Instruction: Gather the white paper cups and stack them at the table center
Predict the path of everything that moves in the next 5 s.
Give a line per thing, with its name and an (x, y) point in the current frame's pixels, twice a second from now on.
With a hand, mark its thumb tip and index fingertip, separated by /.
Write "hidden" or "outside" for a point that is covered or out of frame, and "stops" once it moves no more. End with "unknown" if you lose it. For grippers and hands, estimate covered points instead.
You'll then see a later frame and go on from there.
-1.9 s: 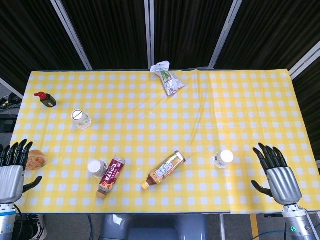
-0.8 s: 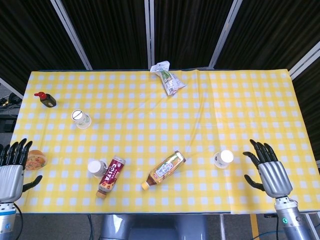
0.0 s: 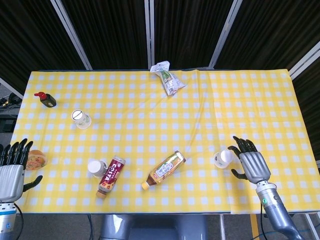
white paper cup: (223, 159) (223, 159) (222, 159) (212, 150) (182, 141) (155, 140) (148, 142) stops
left robot hand: (42, 176)/(32, 142) (42, 176)/(34, 142) (42, 176)/(34, 142) (42, 176)/(32, 141) (40, 173)/(30, 138) (39, 172)/(28, 137) (40, 172)/(29, 136) (41, 173)/(30, 137) (46, 173)/(38, 139) (58, 170)/(59, 138) (76, 173)/(89, 149)
right robot hand: (232, 170)/(229, 148) (230, 166)/(226, 148) (225, 166)/(223, 150) (217, 158)/(214, 141) (187, 148)/(183, 132) (159, 146)/(154, 131) (153, 149)/(145, 128) (166, 144)/(154, 116) (216, 148)/(215, 117) (244, 153)/(248, 123) (253, 153)/(259, 122)

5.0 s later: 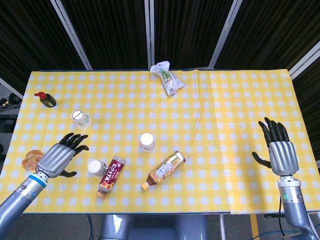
white paper cup: (98, 168) (98, 168) (98, 167) (104, 152) (127, 143) (148, 139) stops
left robot hand: (76, 173)/(89, 149) (84, 174)/(96, 153) (89, 172)/(100, 156) (95, 157)/(104, 142) (119, 148)/(128, 134) (140, 143)/(150, 129) (138, 145)/(154, 120) (110, 138)/(122, 107) (69, 126)/(73, 103) (74, 124)/(77, 104) (76, 125)/(78, 107)
right robot hand: (253, 153)/(259, 122) (257, 151)/(264, 120) (259, 151)/(267, 119) (261, 150)/(270, 118) (265, 148)/(276, 116) (269, 146)/(282, 115) stops

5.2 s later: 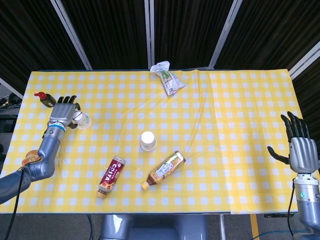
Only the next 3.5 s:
white paper cup with black line: (82, 119) (90, 116) (125, 126) (139, 132) (147, 138) stops
left robot hand: (77, 125)/(79, 109) (85, 121)/(88, 106) (117, 130)/(124, 115) (131, 136)/(139, 121) (138, 142)/(149, 125) (127, 143)/(140, 115) (100, 145)/(104, 114) (74, 157)/(72, 124)
right robot hand: (269, 147)/(282, 116) (268, 147)/(282, 116) (269, 147)/(283, 115) (270, 146)/(285, 115) (270, 147)/(285, 115) (269, 148)/(283, 116) (265, 152)/(275, 120) (261, 156)/(268, 125)

